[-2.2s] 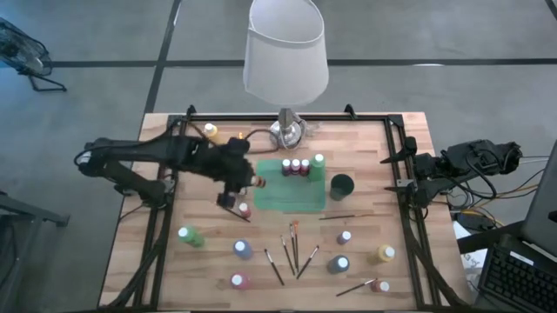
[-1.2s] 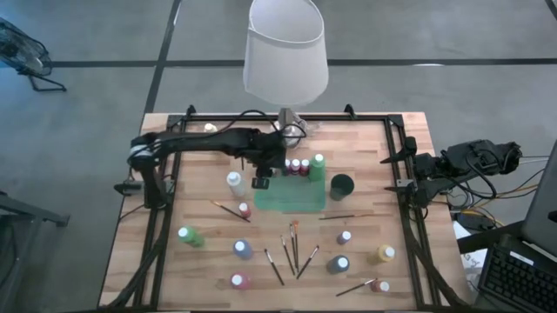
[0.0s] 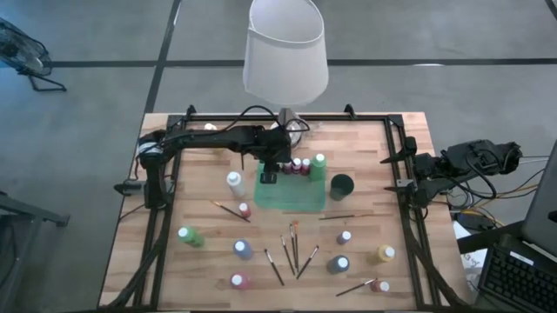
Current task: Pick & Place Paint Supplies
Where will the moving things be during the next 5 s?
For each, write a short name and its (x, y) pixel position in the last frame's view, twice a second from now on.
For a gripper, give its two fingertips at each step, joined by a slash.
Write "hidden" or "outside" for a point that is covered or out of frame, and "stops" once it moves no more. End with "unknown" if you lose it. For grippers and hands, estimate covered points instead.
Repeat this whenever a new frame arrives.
robot's left gripper: (280, 160)/(279, 166) (280, 160)/(279, 169) (281, 157)/(280, 169) (284, 150)/(282, 162) (271, 149)/(269, 162) (242, 164)/(239, 178) (227, 173)/(226, 186) (229, 170)/(229, 184) (233, 168)/(233, 181) stops

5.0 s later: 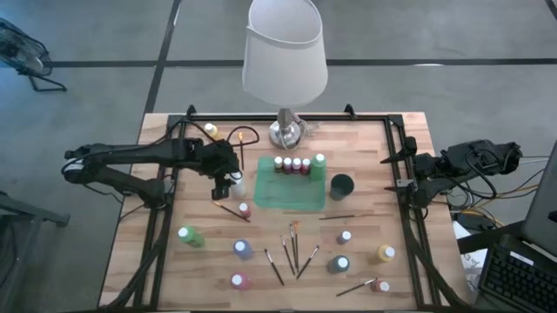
large white paint bottle: (236, 183) (237, 183) (237, 183) (237, 181) (241, 175) (249, 163) (261, 165) (265, 169) (266, 167) stops
robot's left gripper: (235, 171)/(235, 182) (235, 173)/(236, 180) (235, 173)/(236, 180) (235, 172)/(235, 179) (236, 162)/(236, 170) (244, 151)/(245, 160) (259, 157)/(259, 165) (266, 161)/(265, 168) (268, 157)/(268, 165) stops

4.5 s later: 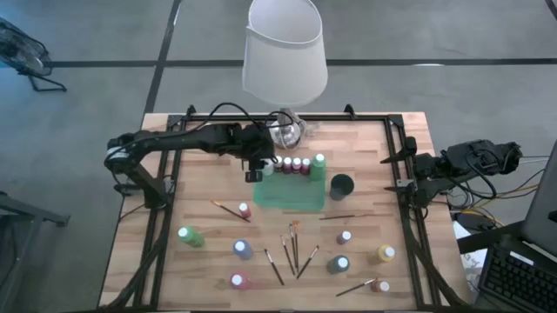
robot's left gripper: (267, 154)/(267, 162) (269, 154)/(269, 161) (269, 151)/(270, 162) (269, 147)/(269, 160) (273, 139)/(272, 154) (273, 179)/(270, 188) (268, 189)/(268, 189) (263, 192)/(263, 192) (256, 184)/(256, 184) (259, 185)/(259, 185) (256, 191)/(256, 191)

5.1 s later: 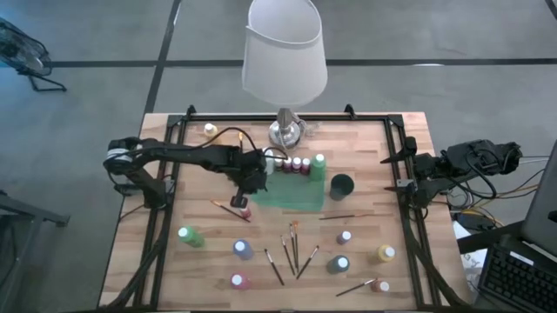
robot's left gripper: (256, 192)/(256, 192) (255, 199)/(255, 199) (255, 205)/(255, 205) (263, 190)/(263, 190) (258, 164)/(258, 164) (239, 125)/(239, 126) (238, 114)/(238, 115) (236, 108)/(236, 108) (224, 113)/(224, 113) (214, 117)/(215, 118) (198, 114)/(208, 118)

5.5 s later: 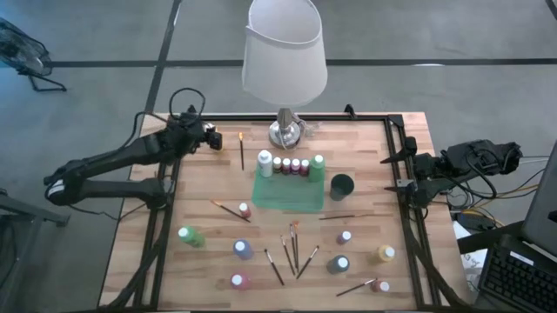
large yellow paint bottle: (214, 138) (215, 139) (216, 139) (215, 139) (215, 139) (213, 139) (215, 143) (223, 153) (228, 159) (238, 164) (250, 170)
robot's left gripper: (201, 123)/(215, 126) (206, 126)/(219, 130) (204, 126)/(217, 129) (204, 123)/(217, 127) (207, 124)/(214, 126) (208, 125)/(214, 127) (212, 127)/(218, 130) (222, 136)/(226, 141) (230, 149)/(232, 154) (234, 142)/(234, 149) (254, 158)/(253, 165)

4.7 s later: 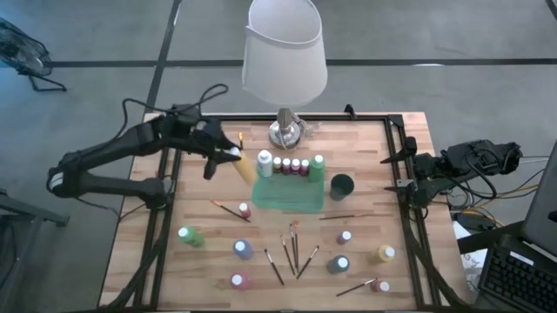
large yellow paint bottle: (244, 166) (255, 172) (262, 174) (265, 177) (264, 176) stops
robot's left gripper: (242, 150)/(241, 157) (258, 160)/(258, 168) (266, 164)/(266, 171) (269, 167)/(269, 174) (267, 165)/(267, 172) (266, 164)/(266, 172) (264, 155)/(265, 166) (256, 131)/(259, 144) (225, 116)/(234, 125) (222, 128)/(231, 130) (235, 129)/(244, 128)

